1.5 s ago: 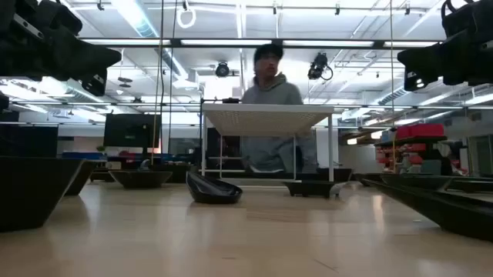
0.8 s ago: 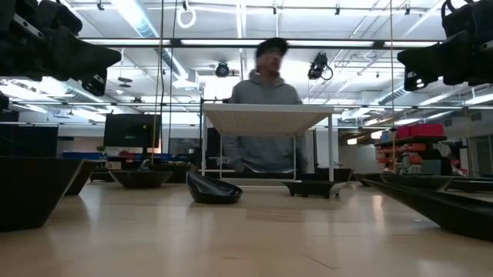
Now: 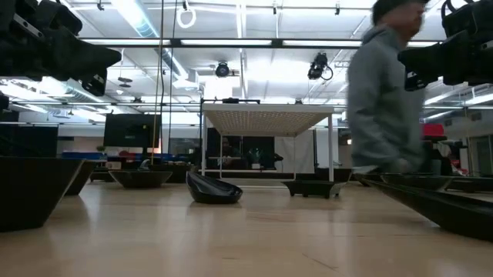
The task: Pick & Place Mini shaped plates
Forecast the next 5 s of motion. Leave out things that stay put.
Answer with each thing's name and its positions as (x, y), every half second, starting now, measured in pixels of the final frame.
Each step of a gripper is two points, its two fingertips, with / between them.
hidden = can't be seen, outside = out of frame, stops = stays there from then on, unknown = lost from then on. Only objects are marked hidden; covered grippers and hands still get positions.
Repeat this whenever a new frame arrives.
robot's left gripper: (122, 60)/(121, 60) (122, 60)/(121, 60) (122, 61)/(121, 60) (121, 61)/(121, 60) (121, 60)/(121, 60) (122, 60)/(121, 60) (122, 60)/(121, 60) (122, 60)/(121, 60) (121, 60)/(121, 60) (122, 52)/(122, 52) outside
robot's right gripper: (402, 55)/(400, 56) (402, 55)/(400, 56) (402, 55)/(400, 56) (402, 55)/(400, 56) (402, 55)/(400, 56) (402, 55)/(400, 56) (402, 55)/(400, 56) (402, 55)/(400, 56) (402, 55)/(400, 56) (402, 47)/(400, 48) (401, 19)/(400, 20)

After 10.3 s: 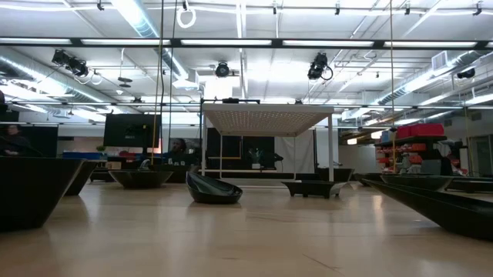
robot's right gripper: outside outside outside (377, 1)/(377, 2) (371, 8)/(371, 9) (362, 24)/(363, 25) (356, 52)/(357, 52) (352, 83)/(354, 83) (349, 104)/(360, 108) (348, 129)/(362, 133) (348, 149)/(362, 152)

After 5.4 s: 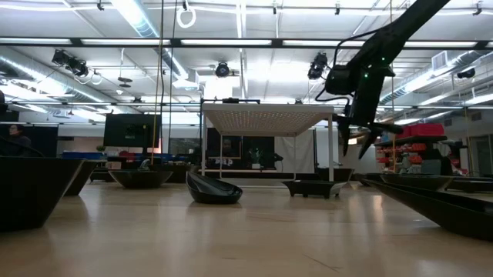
small black square bowl: (335, 175) (335, 175) (335, 175) (335, 175) (335, 175) (335, 175) (335, 175) (334, 175) (333, 172) (329, 156) (326, 139)
robot's right gripper: (343, 156)/(357, 160) (345, 168)/(359, 171) (343, 170)/(357, 173) (342, 169)/(356, 172) (343, 169)/(357, 172) (344, 174)/(358, 177) (344, 175)/(356, 177) (348, 176)/(352, 177) (348, 173)/(349, 173) (346, 166)/(347, 166) (340, 137)/(340, 137)

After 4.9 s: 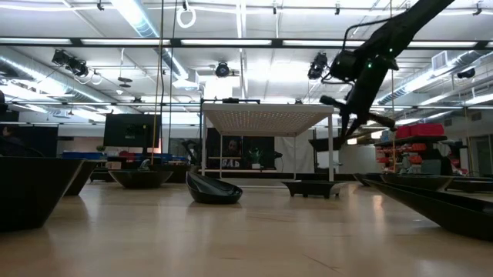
small black square bowl: (327, 144) (321, 118) (303, 88) (289, 76) (281, 94) hidden hidden hidden hidden hidden hidden
robot's right gripper: (340, 142)/(340, 143) (332, 120)/(332, 120) (313, 91)/(313, 91) (295, 79)/(295, 79) (288, 102)/(288, 102) (293, 117)/(293, 117) (294, 119)/(294, 120) (294, 120)/(295, 121) (292, 119)/(297, 122) (295, 99)/(302, 104) (310, 97)/(316, 103)

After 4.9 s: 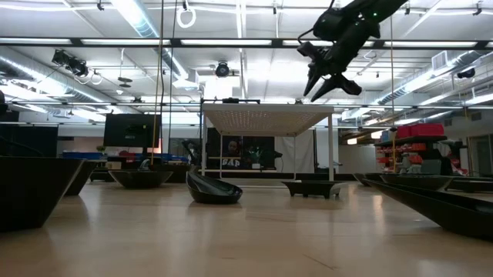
small black oval dish: (374, 179) (374, 179) (374, 179) (374, 179) (374, 179) (374, 179) (375, 179) (368, 177) (354, 163) (340, 142) (343, 115)
robot's right gripper: (304, 96)/(310, 101) (335, 110)/(343, 116) (375, 136)/(385, 139) (393, 156)/(404, 159) (395, 170)/(407, 173) (390, 179)/(401, 182) (392, 183)/(401, 185) (387, 181)/(389, 182) (368, 163)/(368, 163) (356, 142)/(357, 142) (357, 115)/(358, 115)

